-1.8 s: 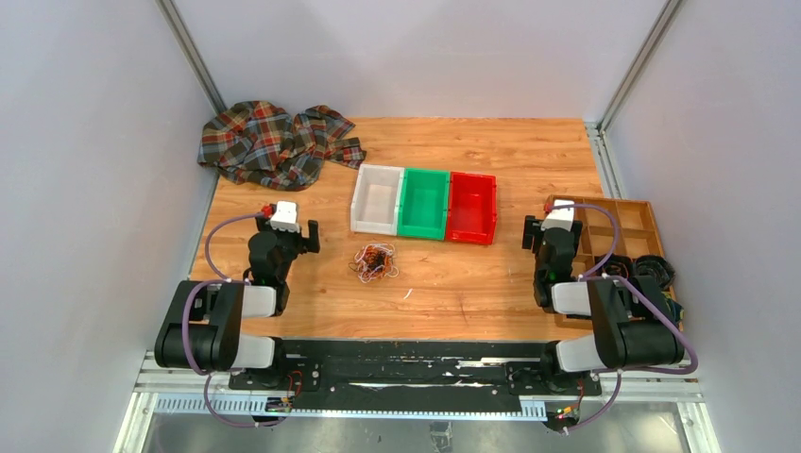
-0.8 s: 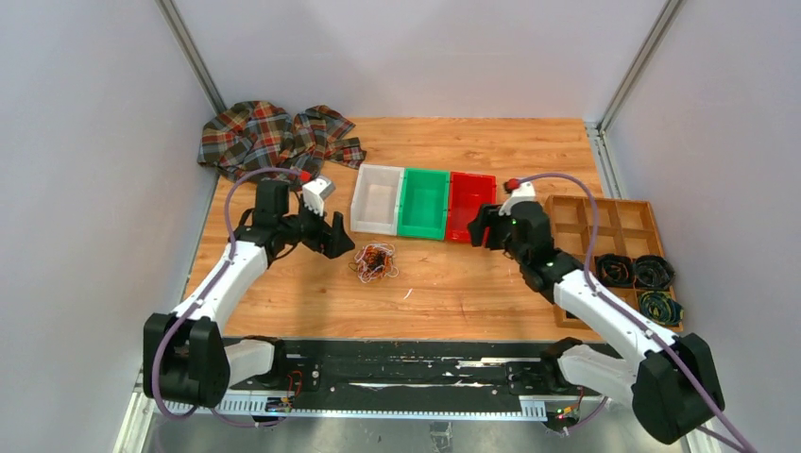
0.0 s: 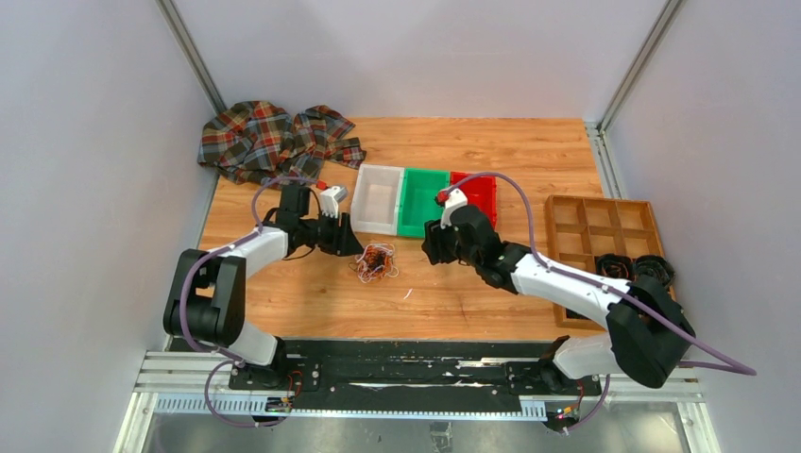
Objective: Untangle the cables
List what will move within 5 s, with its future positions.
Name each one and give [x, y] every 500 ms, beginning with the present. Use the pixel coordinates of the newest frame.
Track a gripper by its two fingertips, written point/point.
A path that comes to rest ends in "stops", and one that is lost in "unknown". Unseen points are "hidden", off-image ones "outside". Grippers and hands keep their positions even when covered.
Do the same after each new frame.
tangled bundle of orange, black and white cables: [374, 262] [374, 262] [374, 262] [373, 262] [362, 266] [354, 263] [355, 269] [361, 276] stops
white cable: [374, 262] [374, 262] [374, 262] [373, 262] [362, 265] [354, 262] [354, 266] [359, 274] stops
robot's left gripper: [355, 247]/[364, 250] [362, 251]/[363, 252] [354, 253]/[362, 257] [359, 259]/[359, 259] [356, 253]/[356, 253] [353, 251]/[353, 251] [354, 252]/[354, 252] [353, 250]/[356, 254] [339, 254]/[350, 275] [343, 266]/[347, 284] [348, 273]/[348, 274]
robot's right gripper: [423, 246]/[439, 239] [413, 242]/[425, 236] [406, 247]/[420, 238] [402, 248]/[415, 240] [382, 248]/[397, 236] [361, 260]/[376, 243] [353, 269]/[364, 249] [353, 261]/[353, 260] [364, 270]/[365, 269] stops

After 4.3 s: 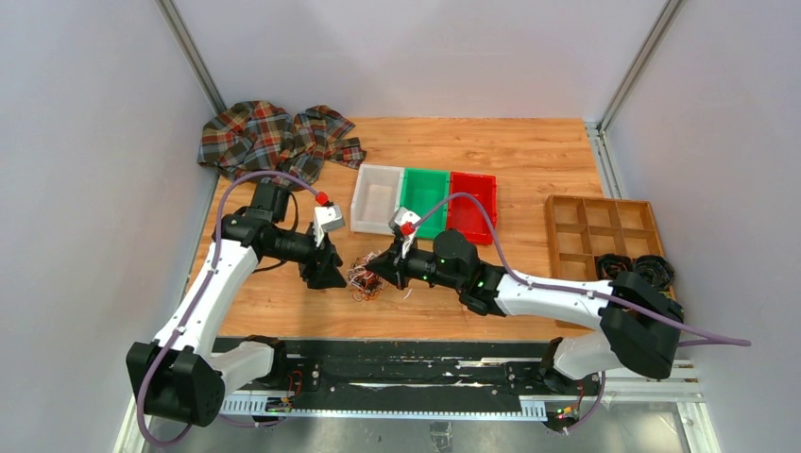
tangled bundle of orange, black and white cables: [364, 278] [363, 279] [365, 279] [366, 282] [351, 288] [349, 281] [340, 259] [357, 273] [351, 291] [352, 290] [336, 290]
white cable: [363, 275] [362, 275] [363, 275] [363, 275] [349, 273] [347, 260] [339, 242] [344, 249] [343, 267] [345, 269] [333, 265]
robot's left gripper: [342, 265]/[347, 284] [347, 269]/[348, 279] [347, 269]/[347, 270] [342, 261]/[343, 261] [341, 246]/[341, 246] [338, 229]/[338, 229] [331, 215]/[331, 216] [324, 214]/[324, 214] [327, 223]/[328, 224] [326, 228]/[327, 228] [324, 211]/[324, 212]
robot's right gripper: [365, 266]/[366, 265] [363, 266]/[364, 265] [368, 264]/[369, 263] [382, 274]/[390, 261] [352, 264]/[366, 237] [338, 257]/[350, 238] [334, 252]/[349, 235] [347, 259]/[369, 236] [336, 257]/[360, 231] [329, 244]/[354, 221] [330, 246]/[355, 226]

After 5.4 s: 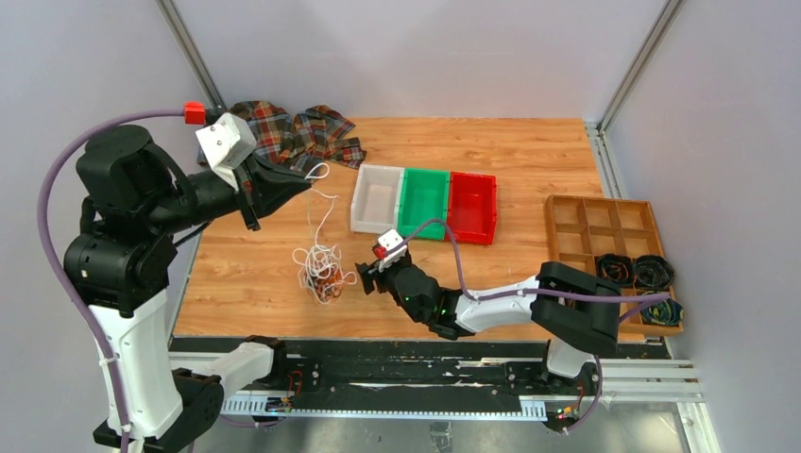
tangled bundle of orange, black and white cables: [324, 277] [329, 260] [332, 288] [339, 290] [351, 292] [367, 294] [364, 293] [365, 293] [366, 293] [360, 287] [367, 269]
white cable: [320, 238] [329, 227] [330, 236] [330, 232] [325, 214] [312, 172] [287, 143] [285, 143] [301, 154] [335, 185] [348, 198]
robot's left gripper: [311, 179]/[312, 180] [318, 191]/[318, 191] [317, 197]/[317, 197] [314, 191]/[315, 191] [304, 162]/[304, 162] [252, 77]/[253, 78] [190, 14]/[190, 15] [210, 33]/[211, 34] [232, 71]/[232, 72] [288, 177]/[289, 177] [321, 221]/[321, 221]
robot's right gripper: [356, 262]/[379, 247] [340, 249]/[363, 224] [306, 264]/[318, 241] [322, 268]/[326, 262] [348, 279]/[350, 277] [364, 280]/[369, 276] [365, 281]/[381, 270] [338, 268]/[360, 244] [340, 261]/[341, 260] [344, 217]/[345, 216] [343, 173]/[343, 172]

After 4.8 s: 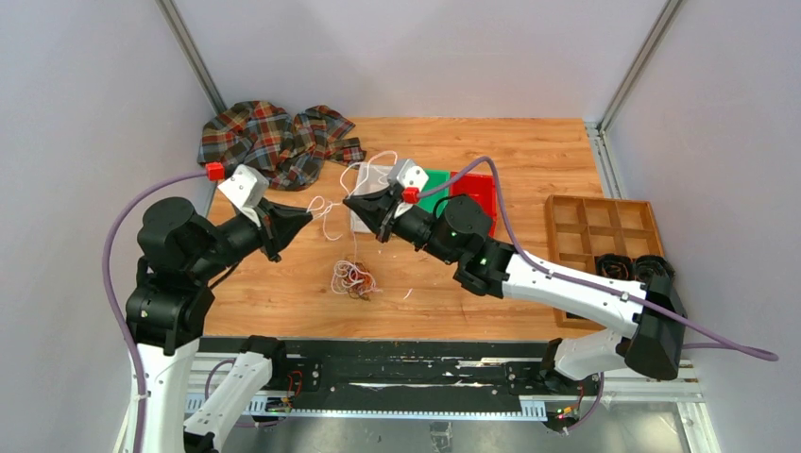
tangled bundle of orange, black and white cables: [354, 280] [383, 256] [372, 259] [362, 264] [346, 300] [335, 305] [332, 305] [340, 305] [355, 301] [352, 301] [344, 303]
white cable: [350, 201] [344, 193] [332, 204] [320, 215] [316, 242] [319, 252] [318, 249] [321, 253] [334, 264] [334, 273] [326, 269]
robot's left gripper: [312, 212]/[312, 212] [329, 231]/[330, 233] [332, 234]/[341, 246] [331, 224]/[339, 234] [338, 226]/[338, 226] [336, 219]/[336, 219] [337, 208]/[337, 208] [330, 206]/[330, 206] [338, 242]/[342, 247] [344, 248]/[347, 255] [339, 238]/[348, 257]
robot's right gripper: [344, 199]/[344, 198] [332, 177]/[332, 176] [318, 196]/[319, 195] [305, 210]/[305, 209] [310, 218]/[311, 213] [345, 255]/[355, 231] [342, 299]/[351, 272] [336, 290]/[336, 290] [340, 263]/[341, 262] [337, 253]/[337, 252] [333, 243]/[334, 242]

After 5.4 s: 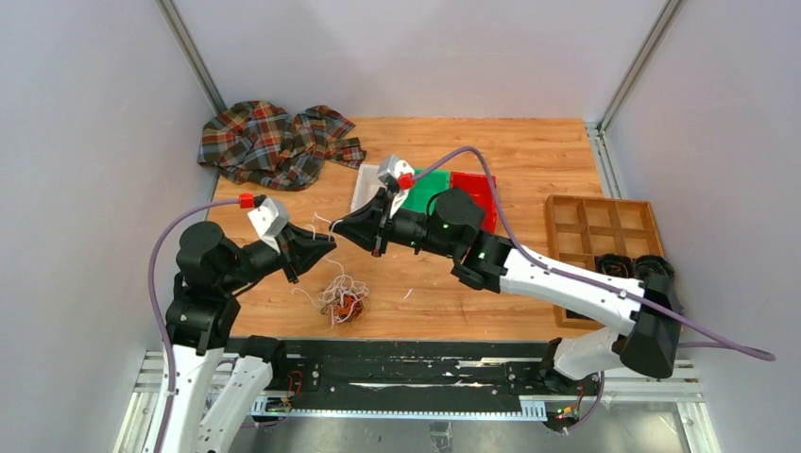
white cable: [324, 263] [321, 239] [317, 216] [315, 195] [320, 187] [349, 196] [434, 194] [469, 184] [472, 185] [477, 192] [482, 201]
robot's left gripper: [334, 239]/[336, 241] [316, 182]/[316, 182] [310, 160]/[310, 160] [315, 158]/[315, 158] [315, 154]/[315, 155] [317, 164]/[318, 166] [334, 206]/[351, 244] [310, 216]/[334, 252] [304, 218]/[330, 252] stops
robot's right gripper: [330, 225]/[330, 224] [337, 218]/[345, 199] [315, 252]/[324, 224] [328, 238]/[331, 229] [315, 260]/[321, 229] [347, 213]/[347, 212] [441, 146]/[442, 145] [471, 131]/[472, 130] [478, 125]/[479, 125] [473, 141]/[474, 140] [484, 150]/[485, 150]

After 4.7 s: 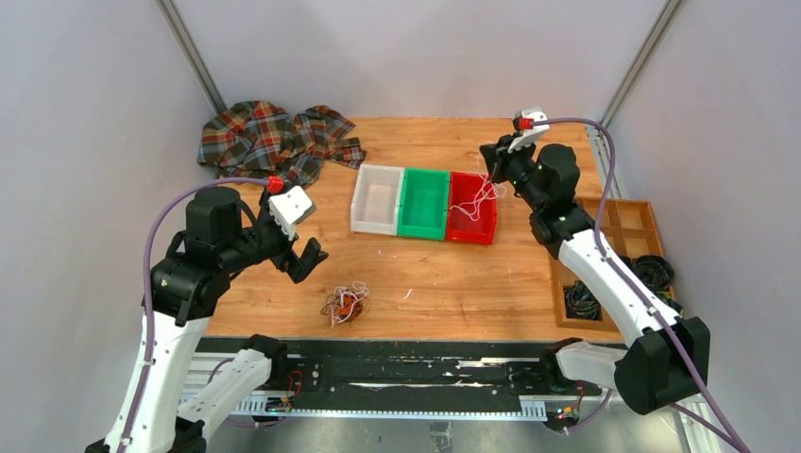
tangled bundle of orange, black and white cables: [344, 303] [344, 303] [344, 303] [344, 303] [344, 303] [344, 303] [344, 303] [345, 303] [351, 302] [352, 294] [354, 285]
white cable: [479, 195] [482, 205] [476, 212] [473, 212] [474, 212] [469, 212] [467, 212] [474, 205] stops
robot's left gripper: [303, 218]/[329, 253] [303, 218]/[329, 253] [303, 218]/[329, 253] [303, 219]/[329, 254] [301, 220]/[327, 255] [303, 234]/[324, 269] [315, 259]/[328, 290] [338, 268]/[342, 297] [350, 284]/[350, 285] [348, 266]/[348, 267] [347, 265]/[347, 265]
robot's right gripper: [482, 146]/[483, 146] [480, 159]/[481, 159] [461, 181]/[462, 181] [459, 203]/[467, 201] [458, 183]/[471, 180] [482, 199]/[490, 199] [446, 201]/[464, 196] [404, 253]/[418, 244] [395, 262]/[405, 256] [375, 271]/[388, 257] [348, 267]/[358, 253]

